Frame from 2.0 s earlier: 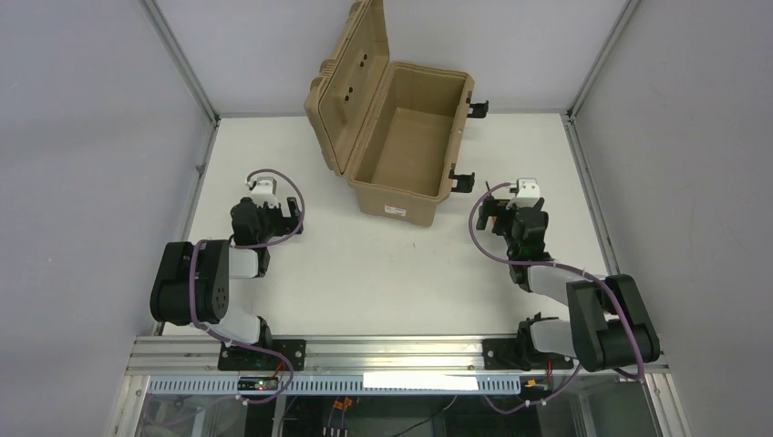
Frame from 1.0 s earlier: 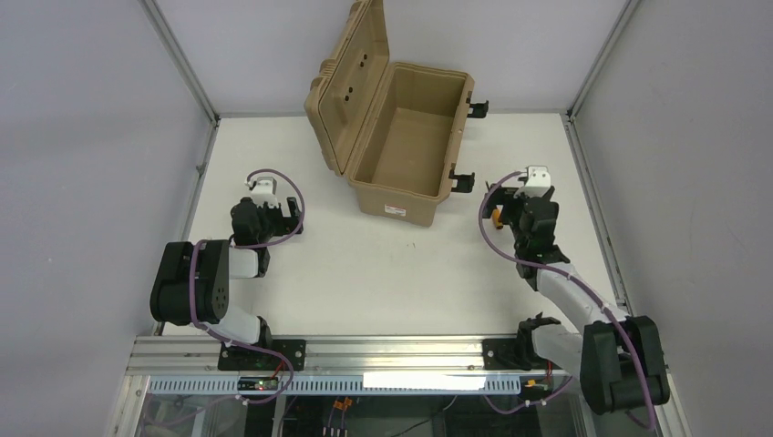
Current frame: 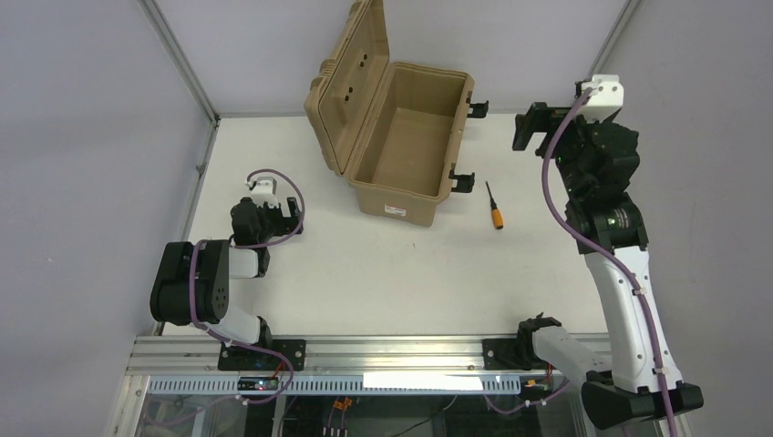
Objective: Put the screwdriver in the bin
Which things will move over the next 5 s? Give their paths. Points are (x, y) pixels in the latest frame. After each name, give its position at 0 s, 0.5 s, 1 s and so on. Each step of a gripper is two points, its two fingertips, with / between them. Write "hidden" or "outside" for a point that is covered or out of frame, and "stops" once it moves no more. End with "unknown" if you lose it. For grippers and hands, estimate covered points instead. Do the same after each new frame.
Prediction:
orange-handled screwdriver: (494, 208) (494, 208) (494, 208) (494, 208) (494, 208) (494, 208) (494, 207) (494, 202) (505, 165) (526, 122) (513, 120)
right gripper: (517, 150)/(553, 157) (528, 121)/(566, 130) (519, 112)/(556, 118) (494, 130)/(528, 133) (482, 174)/(514, 176) (480, 210)/(508, 212) (487, 215)/(503, 215) (490, 208)/(500, 208) (500, 173)/(511, 173) (519, 131)/(531, 133) (505, 127)/(516, 131)

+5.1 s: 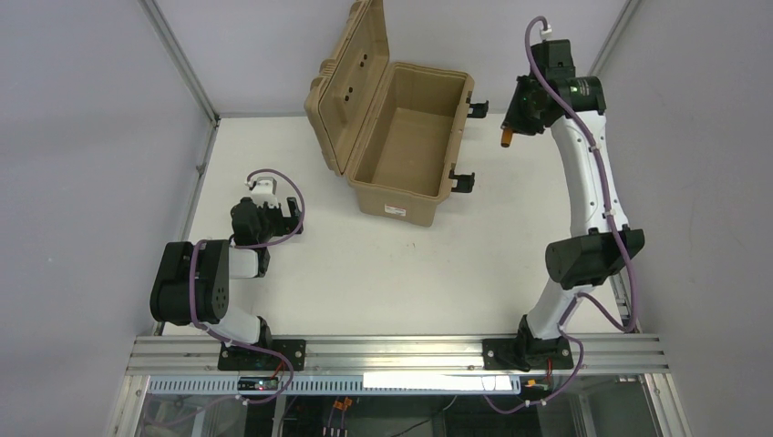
orange-handled screwdriver: (512, 120) (464, 117) (443, 125) (433, 140) (423, 162) (418, 171) stops
right gripper: (504, 127)/(515, 130) (455, 123)/(466, 126) (433, 132)/(444, 135) (423, 147)/(434, 149) (414, 168)/(425, 171) (407, 176)/(423, 180) (396, 171)/(428, 180) (389, 159)/(427, 168) (390, 132)/(426, 141) (400, 106)/(436, 115) (444, 108)/(479, 114)

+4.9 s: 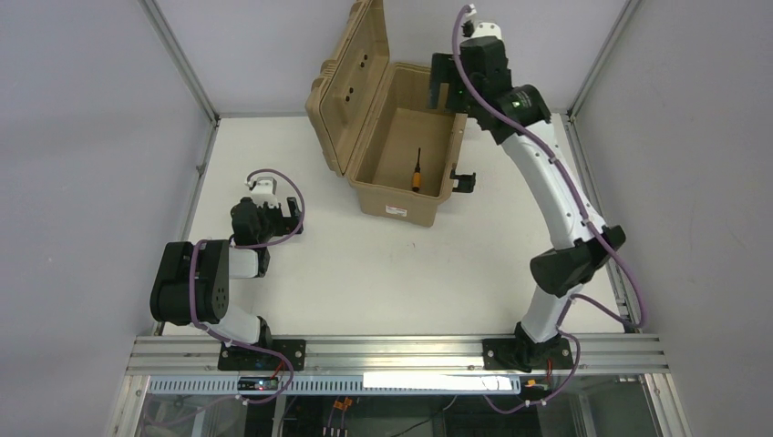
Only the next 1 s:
right gripper: (432, 107)/(467, 113) (504, 109)/(539, 116) (523, 124)/(558, 131)

